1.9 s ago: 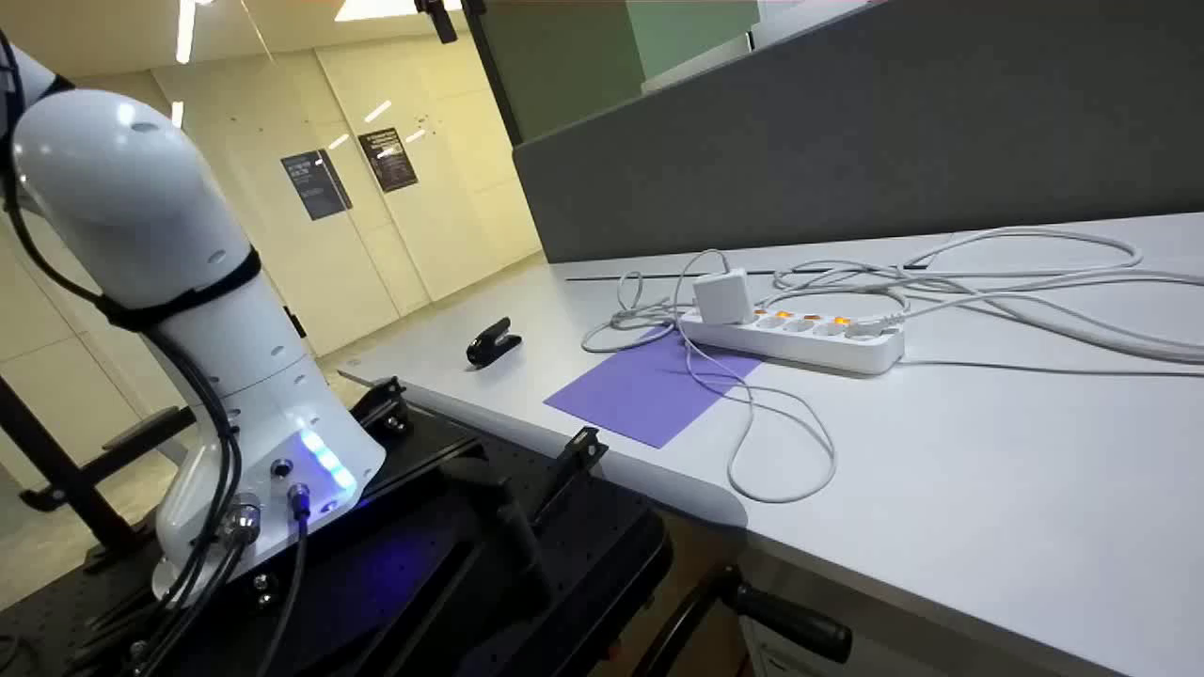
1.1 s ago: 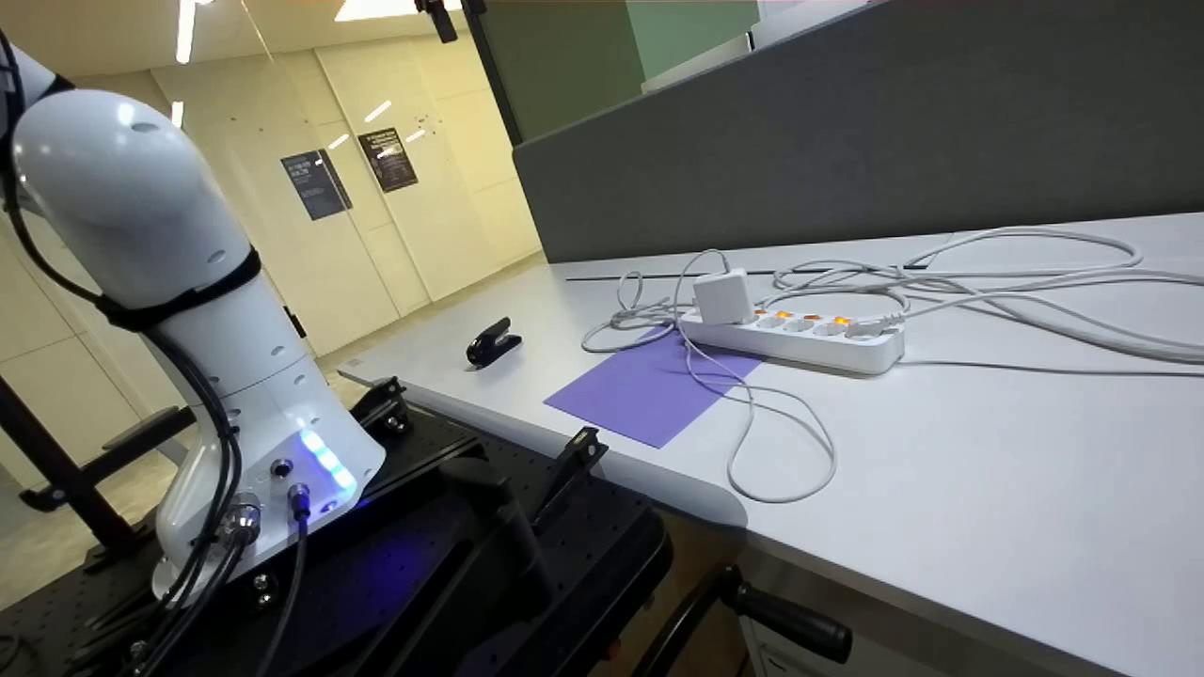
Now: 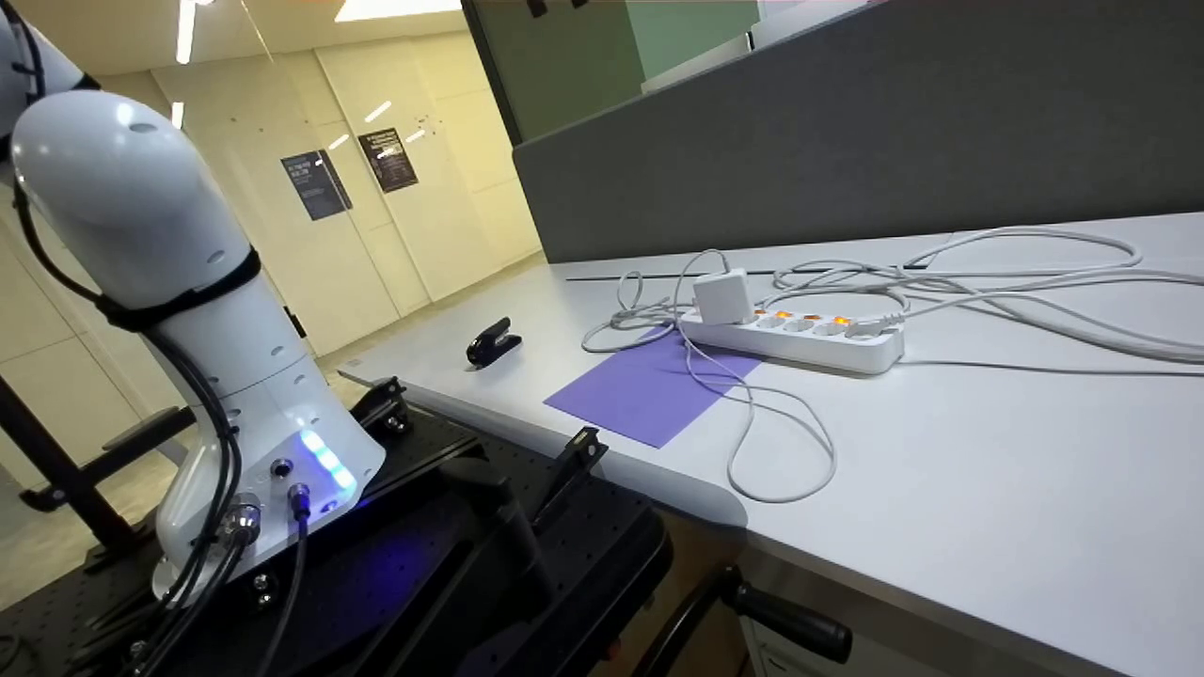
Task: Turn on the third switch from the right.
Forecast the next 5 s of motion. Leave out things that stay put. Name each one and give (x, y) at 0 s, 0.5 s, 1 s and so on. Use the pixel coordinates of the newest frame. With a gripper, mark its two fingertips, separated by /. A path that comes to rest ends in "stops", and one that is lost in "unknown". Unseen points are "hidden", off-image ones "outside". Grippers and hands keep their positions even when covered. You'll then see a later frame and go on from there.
gripper: (581, 1)/(541, 11) (640, 15)/(599, 26) (658, 35)/(618, 44) (726, 90)/(680, 96) (772, 105)/(716, 115) (785, 112)/(728, 123) (842, 154)/(781, 165) (851, 212)/(822, 215) (816, 263)/(816, 263) (814, 272)/(813, 272) (804, 296)/(804, 296)

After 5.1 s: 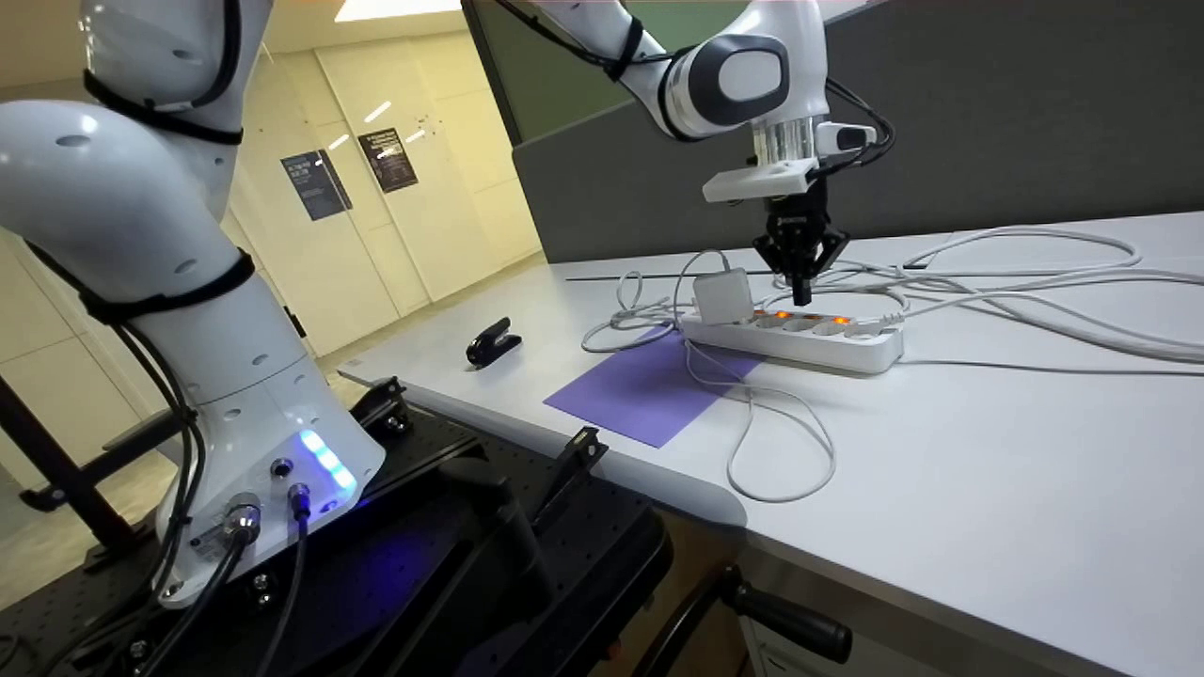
gripper: (804, 301)/(804, 301) (807, 312)/(807, 312) (806, 312)/(806, 312) (806, 313)/(805, 313) (813, 308)/(812, 308) (813, 312)/(812, 312) (812, 313)/(811, 313) (808, 317)/(808, 316) (815, 314)/(814, 314) (827, 310)/(827, 310) (828, 310)/(827, 310)

